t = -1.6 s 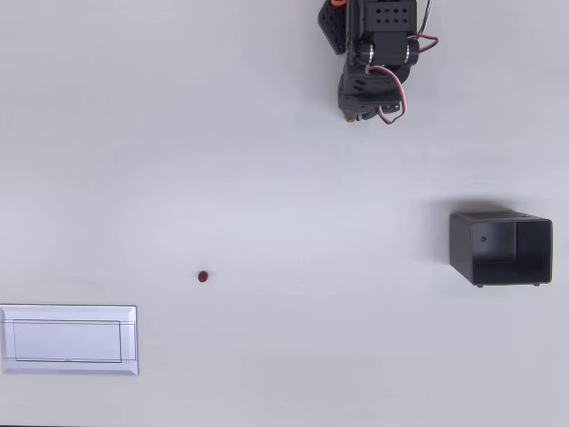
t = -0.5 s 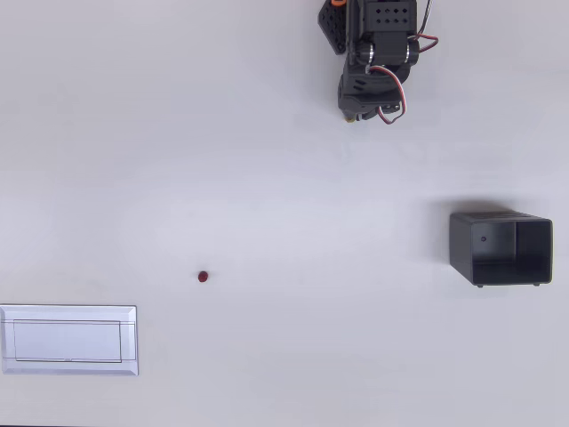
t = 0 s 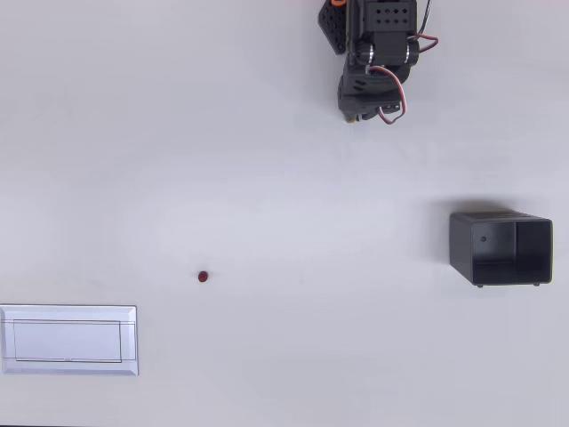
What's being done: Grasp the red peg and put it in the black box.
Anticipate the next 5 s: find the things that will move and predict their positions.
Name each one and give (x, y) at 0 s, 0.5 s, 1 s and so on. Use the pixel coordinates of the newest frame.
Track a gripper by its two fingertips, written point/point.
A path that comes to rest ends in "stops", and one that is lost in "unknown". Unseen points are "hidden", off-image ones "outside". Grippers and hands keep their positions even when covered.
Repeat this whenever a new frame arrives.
black robot gripper: (349, 122)/(358, 120) (325, 142)/(333, 142) (300, 161)/(308, 163) (279, 178)/(293, 184) (252, 201)/(273, 214) (232, 220)/(254, 235) (217, 237)/(238, 252) (202, 255)/(223, 270) (194, 264)/(214, 278) (192, 269)/(210, 281) (190, 273)/(205, 284)

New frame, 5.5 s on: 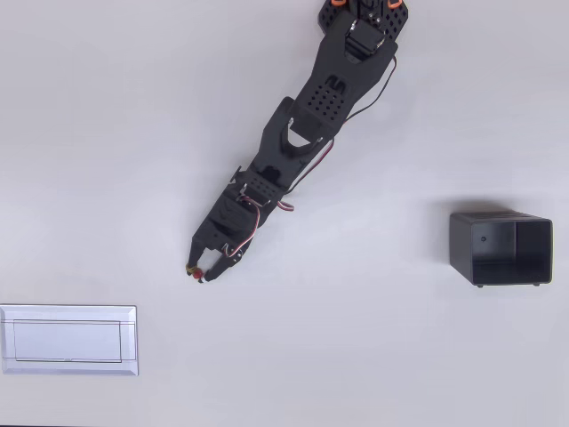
red peg: (197, 274) (199, 271) (245, 261) (354, 270) (459, 248) (477, 249) (495, 249) (478, 251) stops
black robot gripper: (189, 274)/(201, 282) (190, 272)/(202, 280) (236, 262)/(248, 269) (344, 275)/(361, 277) (448, 254)/(469, 250) (473, 261)/(493, 254) (498, 267)/(518, 258) (508, 270)/(537, 255) (496, 259)/(515, 249) (461, 225)/(472, 220) (415, 182)/(425, 179)

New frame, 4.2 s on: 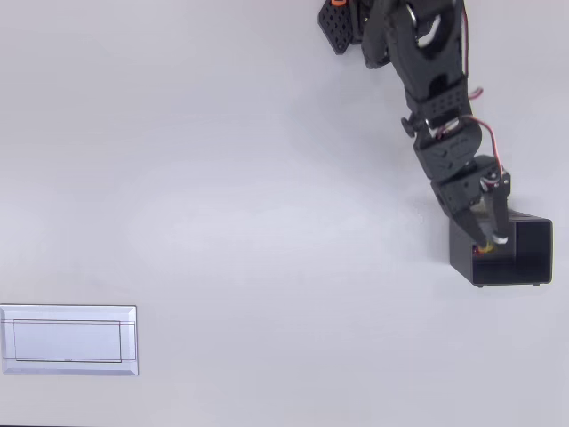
black robot gripper: (489, 250)/(501, 245) (442, 208)/(453, 204) (396, 165)/(406, 163) (349, 123)/(358, 122) stops

